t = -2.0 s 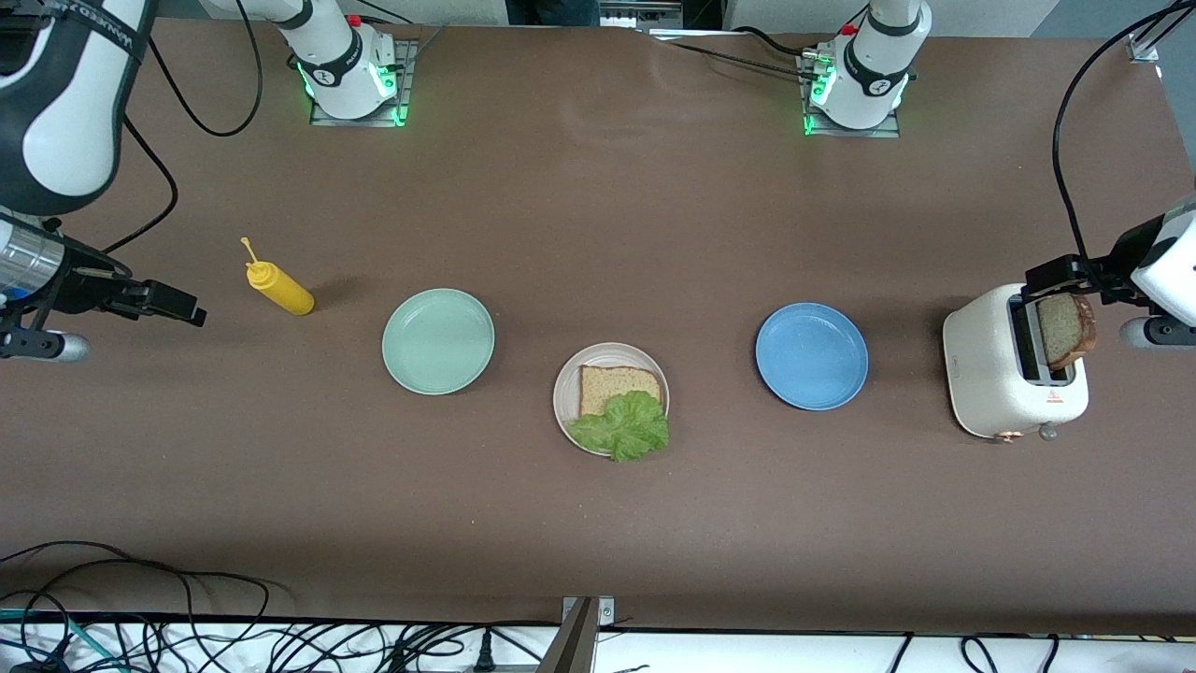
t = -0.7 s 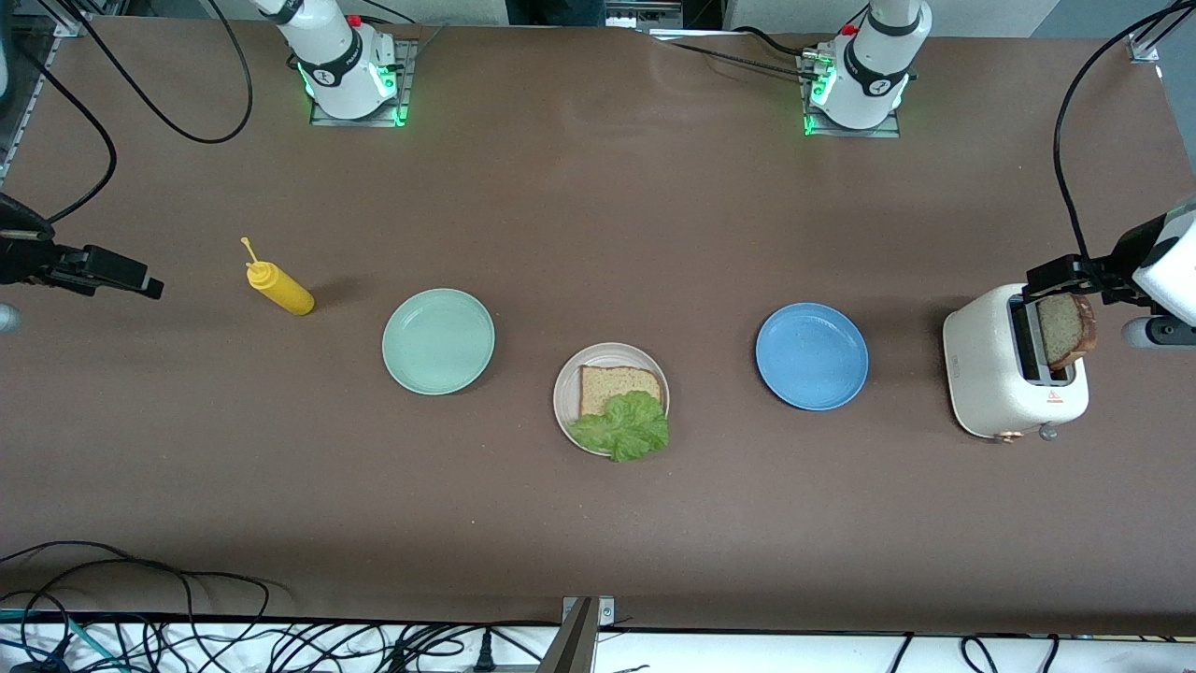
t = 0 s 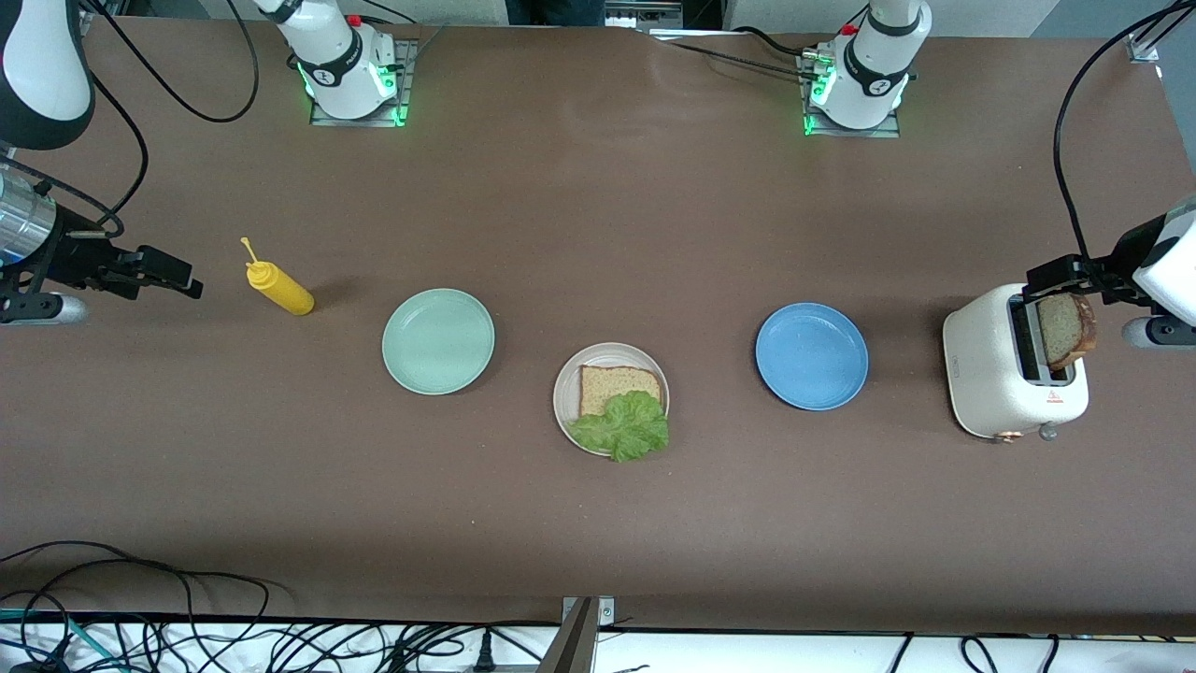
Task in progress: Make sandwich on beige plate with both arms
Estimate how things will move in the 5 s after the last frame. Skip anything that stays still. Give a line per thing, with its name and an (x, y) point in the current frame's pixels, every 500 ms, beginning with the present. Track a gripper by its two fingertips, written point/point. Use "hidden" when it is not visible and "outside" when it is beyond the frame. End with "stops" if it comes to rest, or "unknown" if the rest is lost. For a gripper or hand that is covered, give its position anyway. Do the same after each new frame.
yellow mustard bottle: (278, 286) (278, 286) (278, 286) (278, 286) (278, 286) (279, 287) (279, 292) (280, 298) (277, 323) (298, 372) (385, 401)
robot's right gripper: (137, 294)/(195, 293) (98, 293)/(150, 270) (133, 296)/(163, 249) (179, 308)/(197, 259) (215, 325)/(227, 275) (232, 323)/(243, 275) (262, 315)/(267, 267) (284, 318)/(287, 274) (290, 336)/(292, 318) (296, 378)/(297, 373) (374, 406)/(375, 403)

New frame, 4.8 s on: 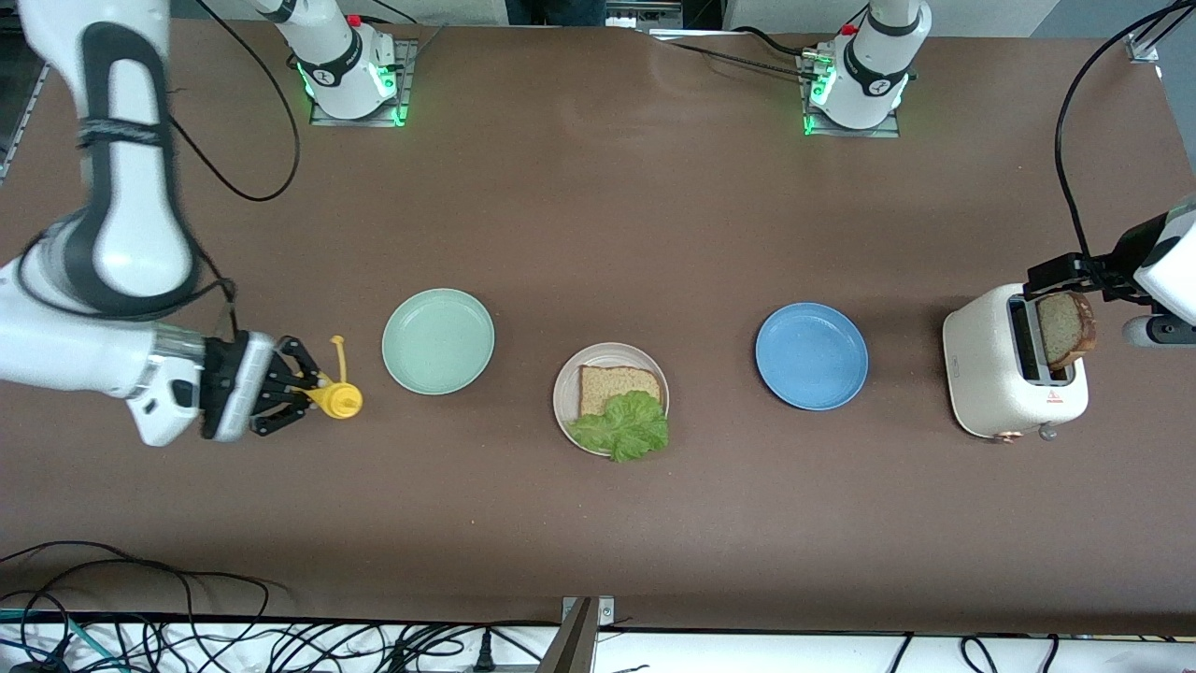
yellow mustard bottle: (336, 396) (458, 408) (497, 381) (521, 370) (514, 370) (417, 387) (359, 356) (302, 326) (264, 299) (293, 293) (301, 296)
robot's left gripper: (1028, 292)/(1101, 293) (1028, 292)/(1101, 293) (1028, 292)/(1101, 292) (1027, 292)/(1100, 292) (1028, 292)/(1100, 292) (1028, 292)/(1101, 292) (1028, 292)/(1101, 292) (1028, 292)/(1101, 292) (1054, 298)/(1125, 295) (1082, 322)/(1141, 322) (1042, 332)/(1090, 334)
robot's right gripper: (336, 399)/(337, 396) (428, 406)/(429, 403) (490, 392)/(491, 390) (517, 381)/(518, 379) (510, 380)/(511, 379) (405, 399)/(407, 397) (247, 384)/(249, 381) (238, 339)/(238, 336) (275, 303)/(276, 300) (308, 298)/(308, 295) (309, 309)/(312, 287)

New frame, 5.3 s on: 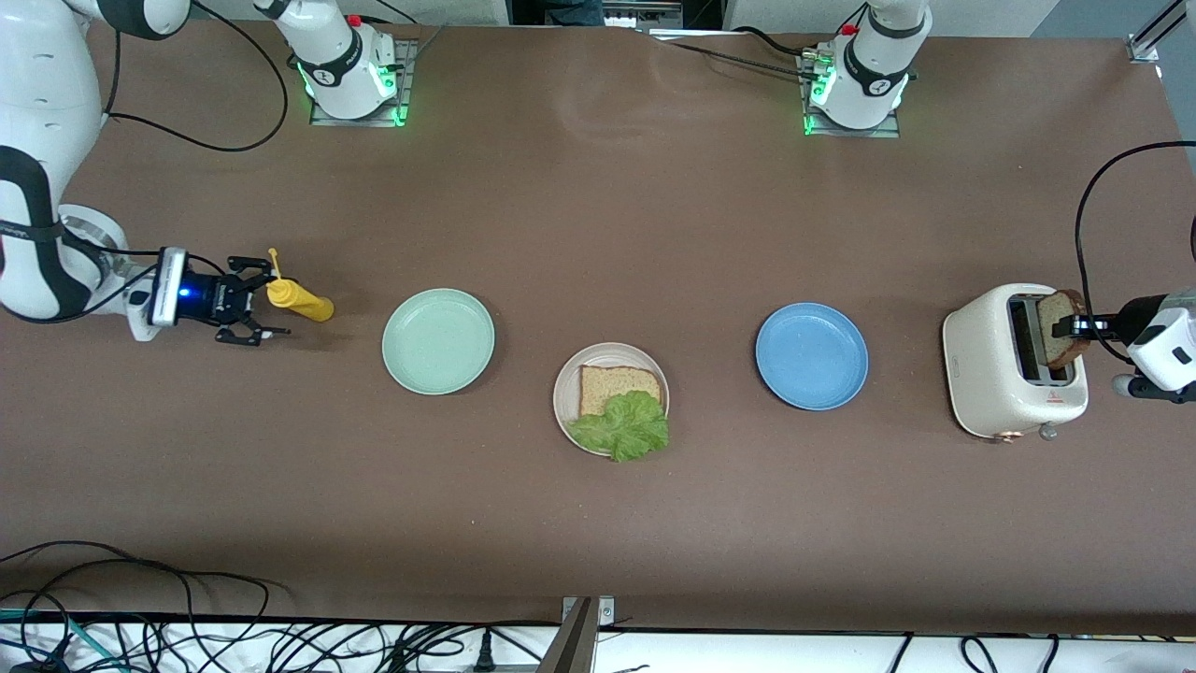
yellow mustard bottle: (299, 297) (267, 338) (249, 363) stops
bread slice with brown crust: (1060, 331) (1063, 334) (1019, 339) (899, 345) (778, 352) (677, 380) (648, 388) (635, 390) (623, 392) stops
robot's left gripper: (1055, 330)/(1078, 332) (1072, 329)/(1080, 330) (1060, 325)/(1068, 327) (917, 322)/(924, 325) (784, 335)/(789, 338) (682, 380)/(687, 381) (675, 406)/(678, 408) (660, 402)/(662, 404) (647, 397)/(649, 399) (636, 388)/(645, 394) (669, 392)/(693, 409)
robot's right gripper: (291, 328)/(297, 284) (198, 345)/(203, 287) (162, 346)/(171, 287) (163, 345)/(171, 286) (161, 344)/(169, 290) (155, 359)/(171, 318) (177, 352)/(204, 340) (187, 355)/(226, 357) (202, 355)/(245, 363) (209, 356)/(252, 365) (215, 355)/(259, 367)

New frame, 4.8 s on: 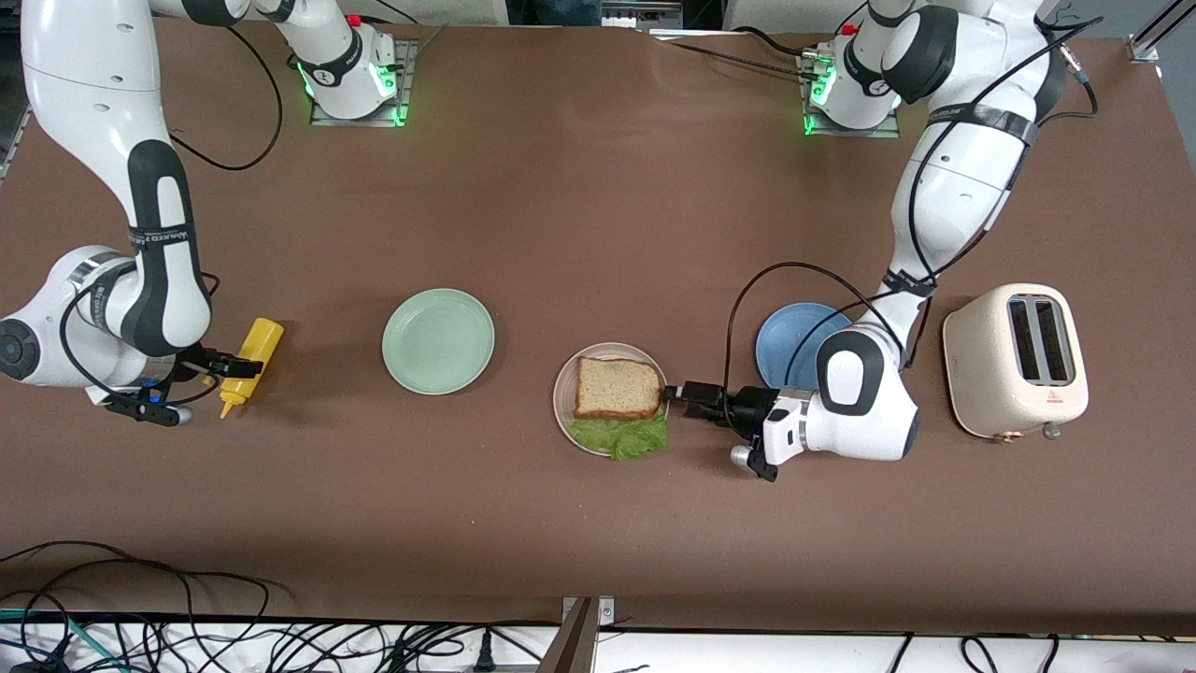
yellow mustard bottle: (249, 363) (249, 363) (249, 363) (249, 365) (234, 346) (215, 314) (225, 289) (258, 283) (265, 294) (273, 305) (273, 309)
robot's left gripper: (663, 392)/(684, 408) (681, 391)/(712, 407) (725, 386)/(761, 404) (756, 376)/(799, 394) (764, 375)/(806, 391) (763, 374)/(806, 390) (772, 376)/(817, 392) (675, 379)/(717, 390) (645, 396)/(684, 411) (637, 384)/(671, 402) (636, 381)/(662, 397)
robot's right gripper: (213, 355)/(257, 366) (215, 358)/(260, 371) (232, 363)/(259, 370) (241, 366)/(253, 369) (218, 361)/(223, 361) (218, 315)/(220, 313) (224, 285)/(225, 282) (263, 282)/(263, 279) (269, 292)/(270, 290) (274, 303)/(274, 300) (273, 311)/(275, 303)

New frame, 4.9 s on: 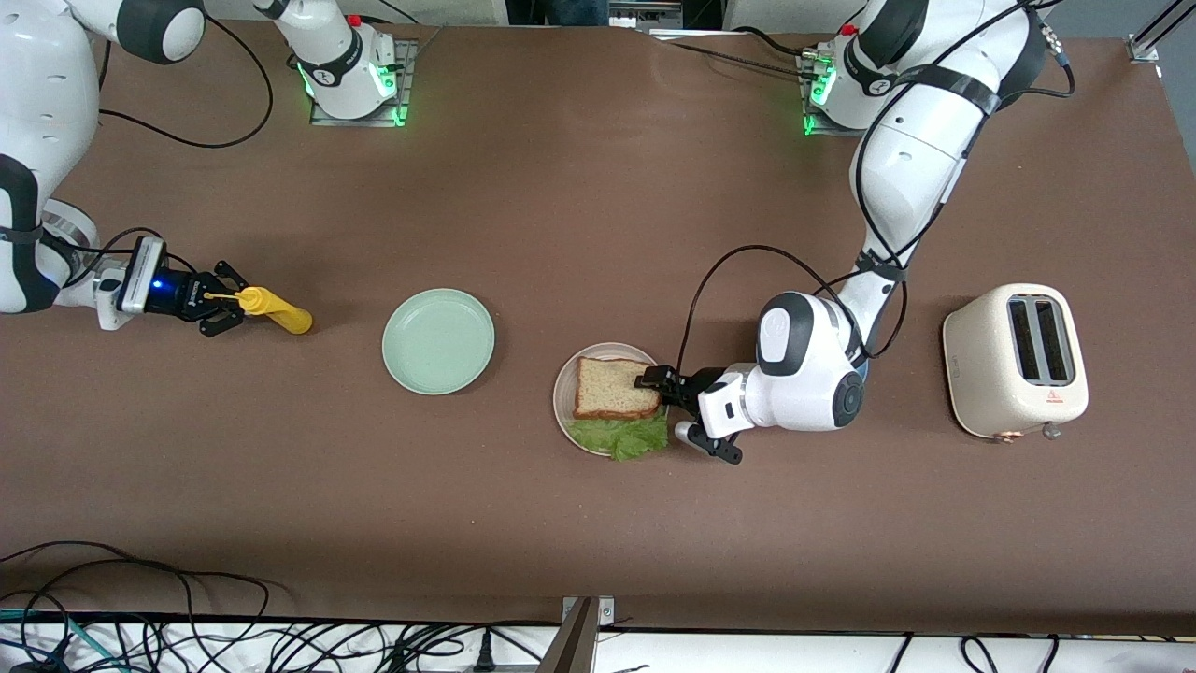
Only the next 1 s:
robot's right gripper: (274, 308)/(274, 305) (265, 324)/(274, 287) (237, 343)/(245, 290)

